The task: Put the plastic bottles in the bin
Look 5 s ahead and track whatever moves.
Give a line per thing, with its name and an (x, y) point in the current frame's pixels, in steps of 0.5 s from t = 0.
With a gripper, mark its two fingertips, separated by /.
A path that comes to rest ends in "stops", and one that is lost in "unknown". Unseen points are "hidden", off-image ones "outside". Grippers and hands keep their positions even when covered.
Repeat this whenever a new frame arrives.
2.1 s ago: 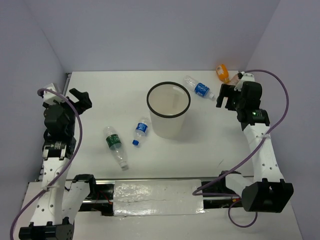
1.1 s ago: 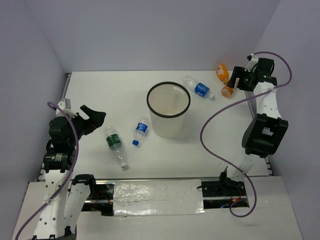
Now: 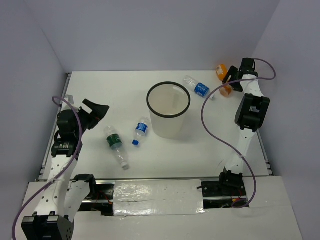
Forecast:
clear bottle with orange label: (231, 83) (231, 87) (229, 82) (207, 66) (167, 83) (164, 92) (171, 108) (166, 113) (164, 110) stops
clear bottle with green label: (117, 146) (117, 146) (117, 146) (117, 146) (117, 146) (117, 146) (117, 146) (117, 133) (118, 107) (136, 82) (163, 88)
robot's left gripper: (98, 115)/(108, 106) (98, 114)/(107, 106) (99, 116)/(108, 108) (100, 119)/(109, 111) (99, 132)/(108, 122) (100, 139)/(109, 128) (106, 146)/(118, 135) (108, 147)/(118, 141) (110, 120)/(117, 115) (138, 71)/(145, 70) (164, 79)/(173, 80)
robot's right gripper: (223, 84)/(234, 90) (221, 89)/(229, 95) (223, 93)/(233, 98) (197, 87)/(208, 80) (168, 105)/(175, 95) (166, 107)/(176, 94) (168, 105)/(177, 88) (178, 112)/(187, 95) (188, 106)/(200, 92) (193, 104)/(205, 93) (201, 99)/(214, 91)

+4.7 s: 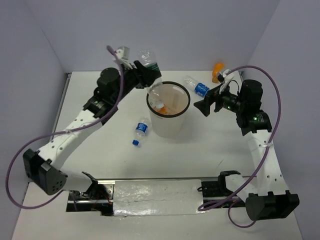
clear bottle with green label: (153, 77) (168, 94) (173, 106) (169, 112) stops
blue-label bottle with white cap: (199, 88) (199, 88) (199, 88) (199, 88) (197, 86) (189, 79) (178, 75) (172, 95) (172, 106) stops
blue-label bottle with blue cap: (141, 131) (141, 131) (141, 131) (141, 131) (141, 131) (141, 131) (141, 131) (141, 131) (141, 131) (140, 130) (134, 116)
robot's left gripper: (151, 71)/(158, 71) (163, 78)/(175, 80) (157, 75)/(173, 78) (124, 93)/(140, 93) (119, 114)/(134, 110) (120, 122)/(135, 118) (121, 127)/(135, 123) (122, 131)/(137, 128) (130, 126)/(144, 126) (136, 130)/(146, 131) (133, 124)/(142, 124)
robot's right gripper: (195, 103)/(207, 92) (200, 100)/(212, 93) (202, 95)/(211, 87) (195, 96)/(203, 86) (195, 92)/(199, 87) (205, 80)/(212, 73) (173, 83)/(178, 75) (159, 92)/(165, 82) (162, 95)/(169, 82) (175, 98)/(182, 82) (186, 97)/(194, 84)

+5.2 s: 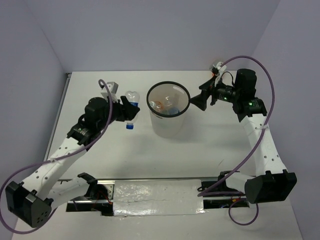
blue-label bottle with blue cap: (131, 109) (156, 82) (170, 87) (168, 96) stops
robot's left gripper: (129, 107)/(139, 108) (155, 80)/(164, 81) (165, 82)/(175, 83) (161, 82)/(173, 83) (121, 90)/(136, 87) (119, 96)/(134, 92) stops
robot's right gripper: (189, 99)/(199, 87) (191, 100)/(201, 88) (199, 88)/(211, 84) (207, 72)/(220, 76) (212, 72)/(225, 77) (213, 69)/(224, 73) (211, 73)/(220, 78) (213, 77)/(221, 82) (212, 78)/(218, 83) (215, 79)/(220, 83) (213, 83)/(217, 87)

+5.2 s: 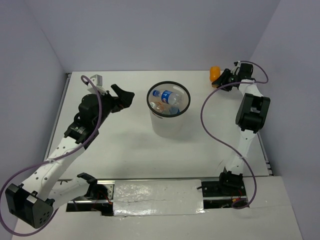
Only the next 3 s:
small orange bottle: (215, 76) (212, 64) (188, 74) (173, 83) (176, 89) (178, 90) (179, 91)
robot's left gripper: (119, 97)/(133, 93) (120, 103)/(132, 99) (118, 108)/(130, 105) (117, 110)/(128, 108) (116, 110)/(127, 108) (115, 110)/(127, 108) (115, 107)/(126, 106)
robot's right gripper: (212, 84)/(217, 87) (211, 76)/(216, 76) (183, 90)/(187, 85) (181, 93)/(185, 88) (180, 98)/(189, 87) (187, 88)/(199, 77) (214, 90)/(233, 85)

